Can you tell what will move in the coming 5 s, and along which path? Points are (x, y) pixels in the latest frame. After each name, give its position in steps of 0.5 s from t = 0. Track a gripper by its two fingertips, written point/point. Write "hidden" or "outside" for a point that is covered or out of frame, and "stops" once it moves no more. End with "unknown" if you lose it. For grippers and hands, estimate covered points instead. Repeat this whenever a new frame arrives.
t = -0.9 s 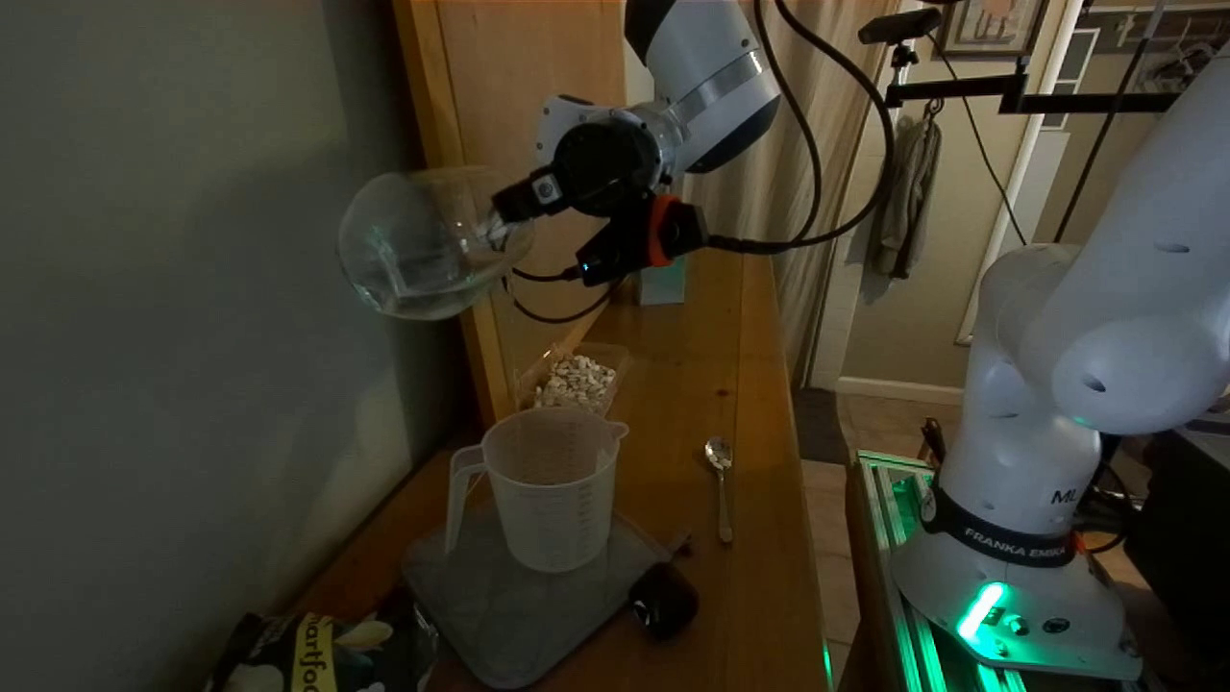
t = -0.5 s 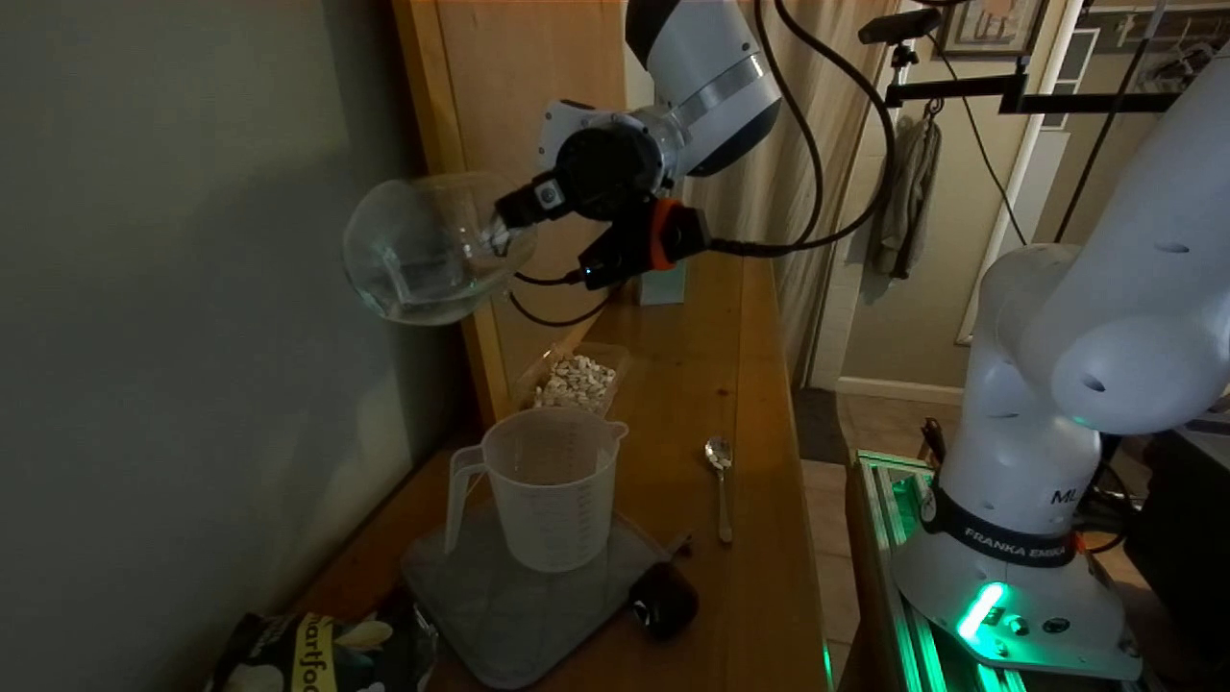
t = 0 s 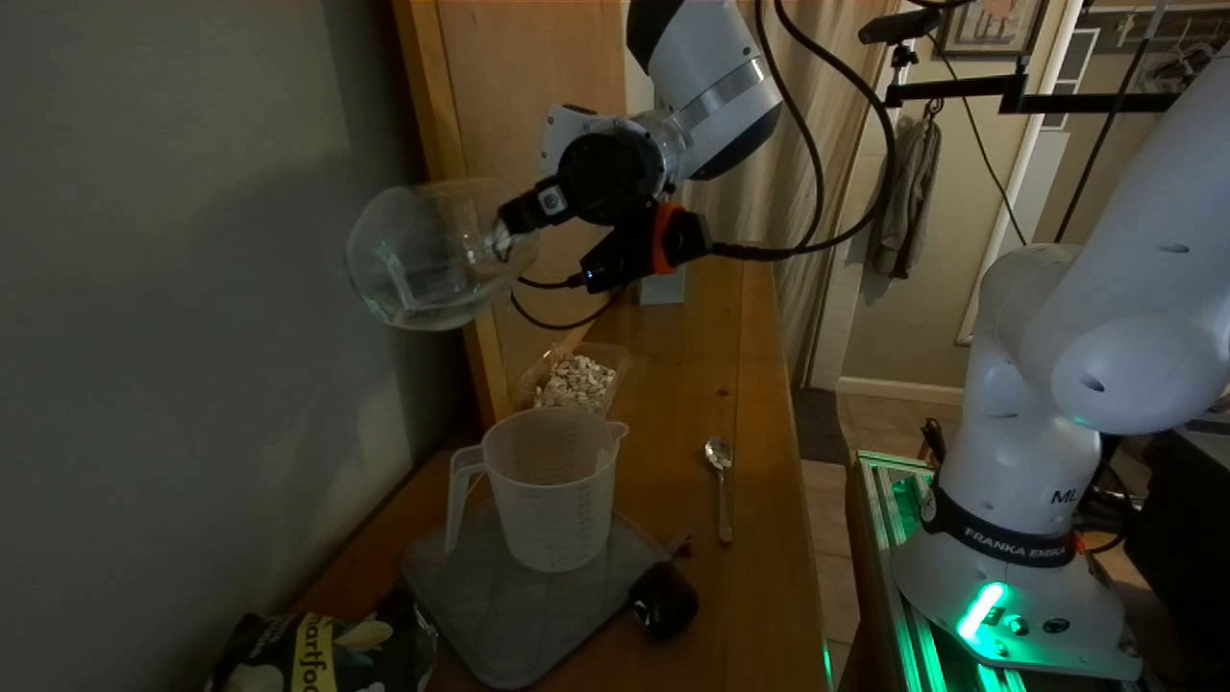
clear stemless glass: (440, 252) (440, 252) (443, 237) (447, 230) (451, 225) (441, 268) (450, 313) (484, 354) (520, 385) (546, 359) (567, 327)
gripper: (517, 231)/(521, 229) (517, 230)/(521, 228) (518, 217)/(523, 215) (521, 208)/(525, 206) (525, 204)/(530, 202) (509, 244)/(512, 242) (500, 285)/(503, 283) (521, 337)/(523, 336) (554, 358)/(556, 358) (570, 338)/(571, 338) (580, 309)/(580, 310)

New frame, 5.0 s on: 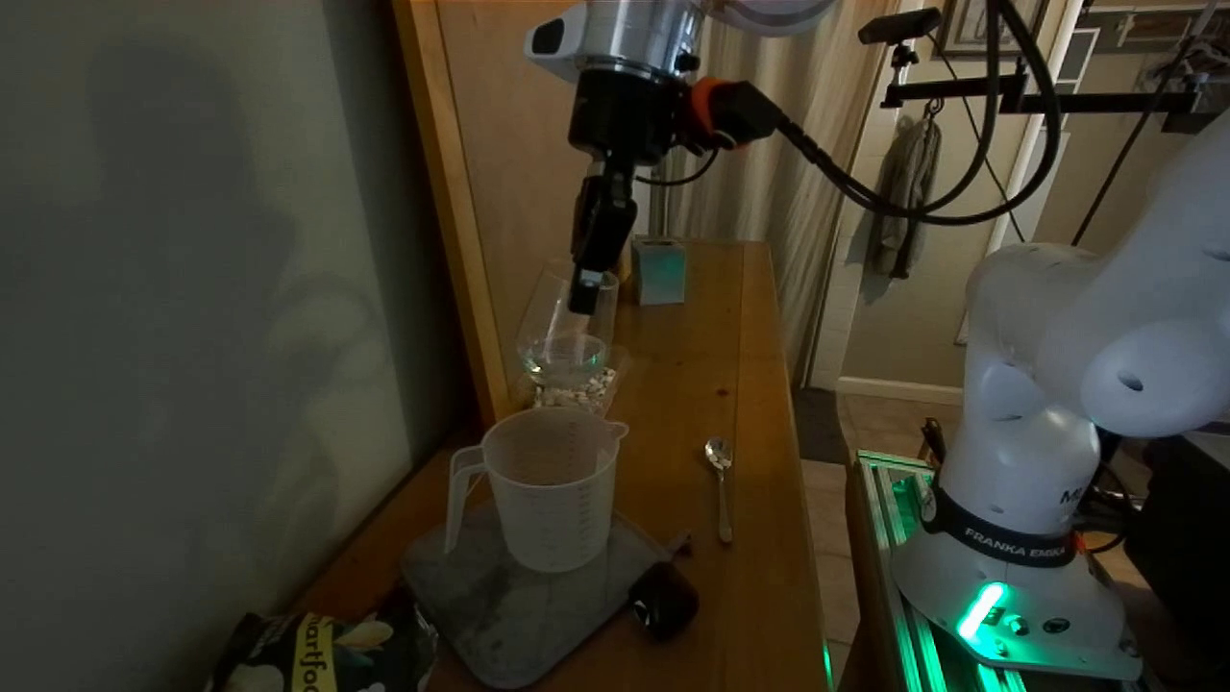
clear stemless glass: (567, 327) (594, 320) (629, 353) (648, 381) (646, 400) (643, 415) (643, 427) stops
gripper: (580, 309)/(580, 310) (600, 300)/(599, 301) (630, 332)/(630, 333) (655, 376)/(655, 377) (648, 394)/(648, 395) (642, 412)/(642, 413) (646, 423)/(645, 424) (641, 422)/(641, 425) (641, 408)/(639, 430) (637, 380)/(637, 415) (642, 337)/(643, 375)

